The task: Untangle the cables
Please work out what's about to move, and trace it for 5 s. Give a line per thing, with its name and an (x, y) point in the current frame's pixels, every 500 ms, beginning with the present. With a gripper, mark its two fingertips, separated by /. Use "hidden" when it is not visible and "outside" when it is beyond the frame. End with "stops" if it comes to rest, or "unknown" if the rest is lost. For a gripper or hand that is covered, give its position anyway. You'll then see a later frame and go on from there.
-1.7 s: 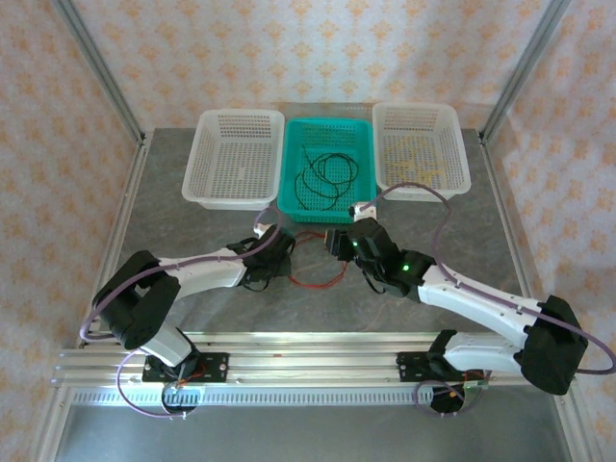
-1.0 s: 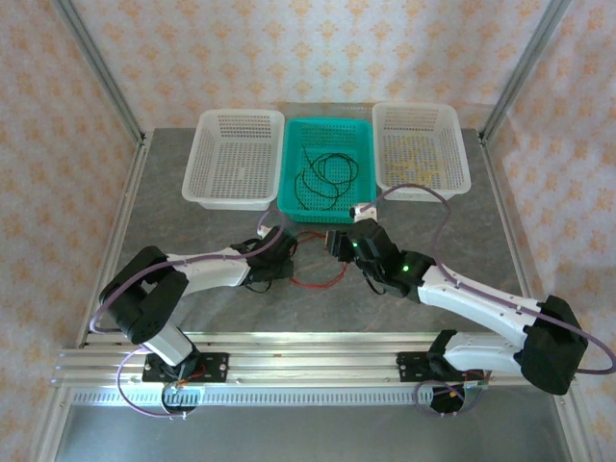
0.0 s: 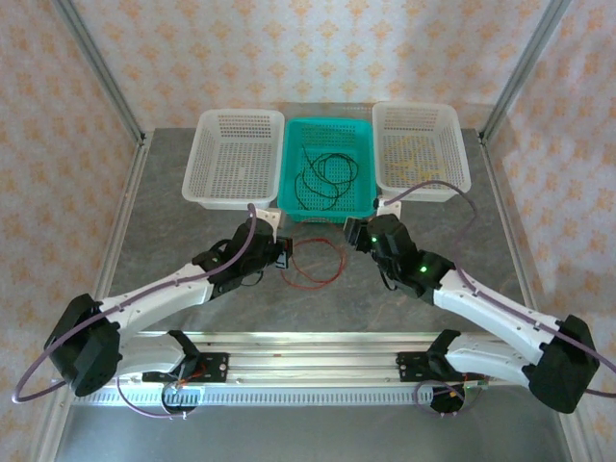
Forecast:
red cable: (314, 257) (314, 229) (314, 205) (310, 193) (303, 187) (294, 186) (274, 182) (264, 179) (251, 156) (244, 136) (241, 132)
red cable: (314, 263) (302, 260) (295, 256) (293, 256) (293, 254) (292, 251) stops
robot's left gripper: (291, 242)/(291, 242) (297, 219)/(298, 219) (296, 192)/(296, 192) (286, 178)/(286, 178) (281, 175)/(281, 175) (272, 176)/(272, 176) (241, 172)/(241, 172) (233, 170)/(233, 170) (223, 149)/(223, 149) (222, 129)/(222, 129) (217, 120)/(217, 120)
robot's right gripper: (352, 220)/(370, 221) (357, 217)/(378, 218) (357, 216)/(381, 218) (332, 231)/(357, 228) (306, 245)/(328, 240) (309, 242)/(322, 241) (326, 238)/(335, 239) (328, 242)/(343, 242) (312, 218)/(336, 214) (294, 182)/(320, 181) (272, 156)/(306, 157)

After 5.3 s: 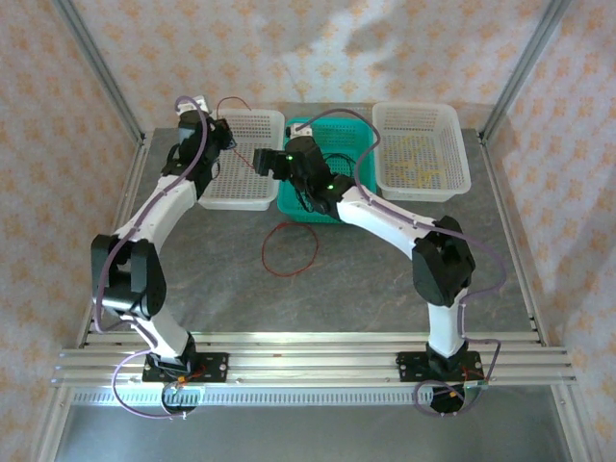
red cable: (241, 136) (245, 154) (242, 163) stops
red cable: (290, 249) (290, 249) (290, 249) (290, 249) (290, 249) (290, 249) (292, 250) (296, 252) (310, 253) (325, 247) (330, 240)
robot's left gripper: (219, 123)/(219, 123) (225, 135)/(231, 133) (215, 146)/(233, 139) (233, 189)/(253, 186) (240, 231)/(258, 229) (243, 242)/(260, 239) (233, 240)/(248, 235) (236, 242)/(252, 237) (250, 233)/(267, 231) (280, 230)/(295, 233) (311, 242)/(322, 248)
robot's right gripper: (260, 153)/(293, 154) (264, 161)/(295, 162) (277, 171)/(308, 171) (306, 203)/(332, 204) (319, 233)/(339, 236) (308, 246)/(328, 248) (307, 249)/(326, 250) (316, 249)/(325, 249) (336, 250)/(338, 250) (346, 232)/(347, 233) (349, 223)/(350, 223)

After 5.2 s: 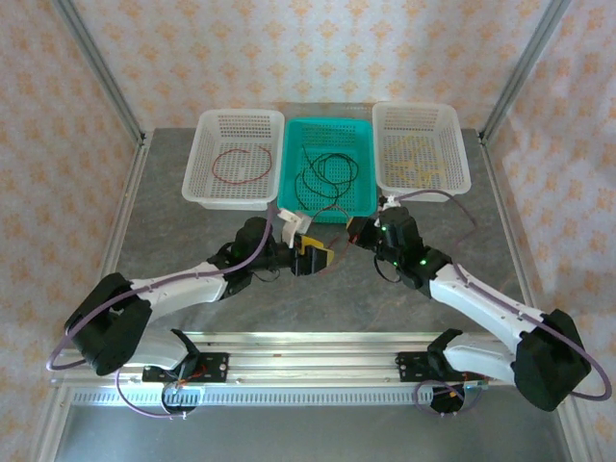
red cable: (330, 238) (329, 237) (300, 208) (271, 180) (251, 163) (240, 162) (236, 163) (239, 166) (243, 169) stops
robot's left gripper: (323, 246)/(333, 254) (335, 256)/(345, 265) (342, 255)/(342, 256) (310, 200)/(310, 200) (261, 132)/(261, 132) (251, 125)/(251, 125) (243, 131)/(243, 131) (243, 144)/(246, 142) (227, 155)/(254, 138) (183, 180)/(213, 159) (168, 231)/(201, 218)
robot's right gripper: (351, 222)/(351, 222) (347, 222)/(347, 222) (348, 219)/(352, 222) (375, 184)/(403, 200) (404, 183)/(433, 205) (426, 180)/(449, 209) (448, 176)/(470, 205) (444, 171)/(467, 198) (422, 163)/(450, 183) (408, 177)/(439, 191) (433, 229)/(463, 246)

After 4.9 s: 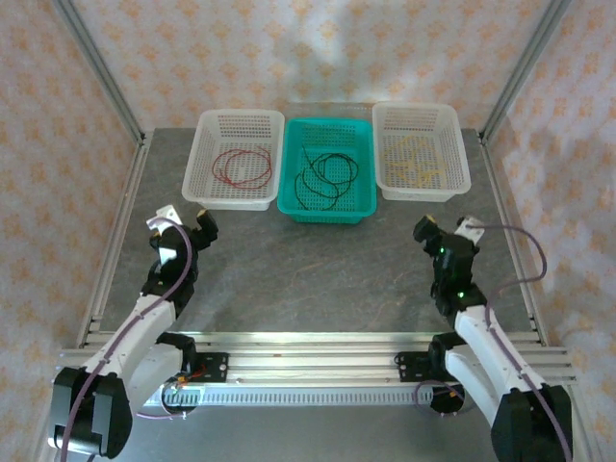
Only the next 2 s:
robot's left gripper: (168, 228)/(201, 213) (166, 230)/(200, 219) (172, 211)/(205, 204) (170, 215)/(203, 206) (168, 216)/(202, 207)
robot's right gripper: (430, 219)/(461, 236) (428, 220)/(460, 233) (417, 208)/(449, 216) stops

